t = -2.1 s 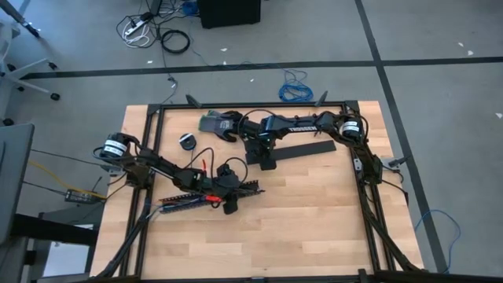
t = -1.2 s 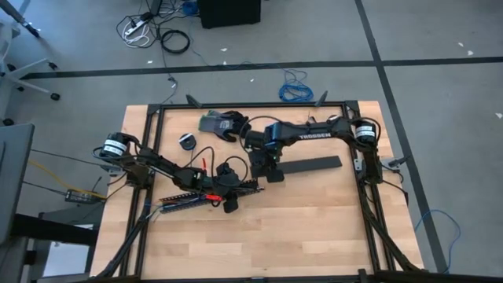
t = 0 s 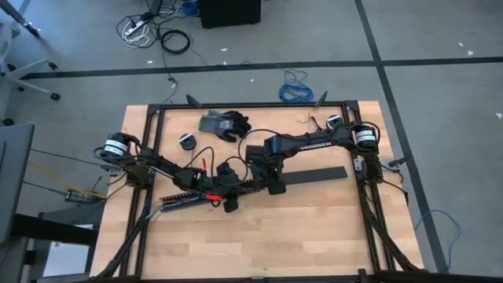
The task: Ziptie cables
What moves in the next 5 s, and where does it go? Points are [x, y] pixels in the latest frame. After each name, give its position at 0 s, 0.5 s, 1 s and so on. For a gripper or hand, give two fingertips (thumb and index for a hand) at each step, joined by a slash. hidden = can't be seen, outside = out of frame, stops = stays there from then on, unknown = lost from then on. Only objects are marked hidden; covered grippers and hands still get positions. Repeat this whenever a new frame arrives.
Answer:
robot's right gripper: [270, 187]/[268, 176] [269, 188]/[267, 177] [268, 189]/[266, 178] [266, 189]/[263, 178] [266, 189]/[263, 178] [261, 189]/[256, 176] [258, 185]/[254, 172] [253, 180]/[253, 180] [251, 182]/[251, 182] stops

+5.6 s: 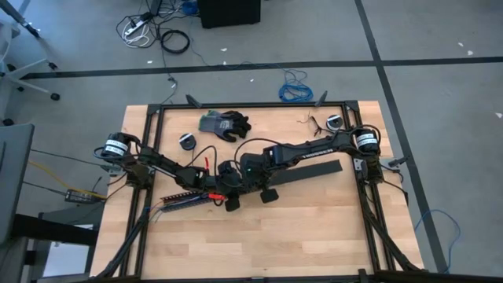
robot's left gripper: [244, 180]/[246, 191] [244, 180]/[246, 190] [243, 180]/[246, 191] [243, 180]/[246, 191] [241, 179]/[244, 193] [237, 183]/[240, 196] [238, 184]/[241, 194] [238, 183]/[241, 194] [236, 185]/[239, 196] [238, 185]/[240, 196] [239, 185]/[242, 203]
robot's right gripper: [252, 188]/[252, 188] [248, 189]/[248, 189] [249, 186]/[249, 186] [247, 187]/[247, 187] [250, 188]/[250, 188] [250, 186]/[250, 186] [244, 189]/[244, 189] stops

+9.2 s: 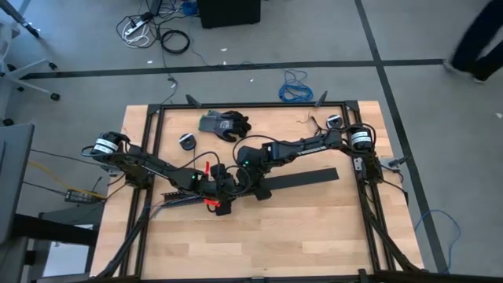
robot's right gripper: [245, 191]/[245, 191] [243, 191]/[243, 191] [241, 192]/[241, 192] [238, 193]/[238, 193] [237, 194]/[237, 194] [234, 190]/[234, 190] [240, 185]/[240, 185] [246, 185]/[246, 185] stops

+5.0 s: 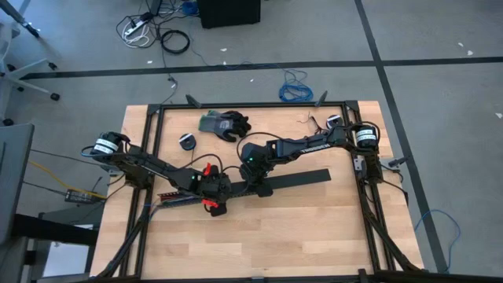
flat black duct cover: [284, 181] [282, 182] [279, 182] [280, 182] [281, 182] [281, 182] [281, 181] [280, 180] [278, 180] [276, 179] [273, 181]

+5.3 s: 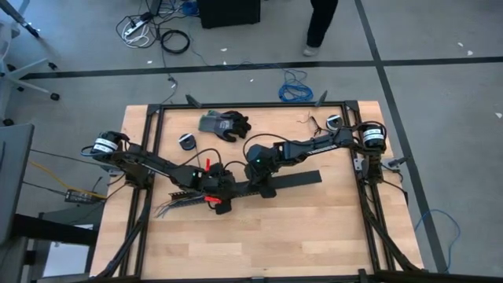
flat black duct cover: [274, 182] [275, 184] [274, 186] [273, 189] [273, 189] [272, 190] [272, 186] [274, 177] [279, 173] [283, 174] [284, 175]
human hand: outside [314, 6]/[320, 9] [262, 23]/[268, 26] [209, 39]/[216, 43] [185, 51]/[193, 55] [144, 52]/[151, 57] outside outside outside outside outside
robot's left gripper: [232, 182]/[234, 196] [219, 181]/[221, 198] [217, 181]/[219, 197] [220, 182]/[222, 196] [220, 184]/[221, 197] [220, 185]/[221, 196] [220, 185]/[221, 196] [225, 183]/[230, 193] [229, 183]/[233, 193] [232, 184]/[236, 194] [234, 182]/[237, 195]

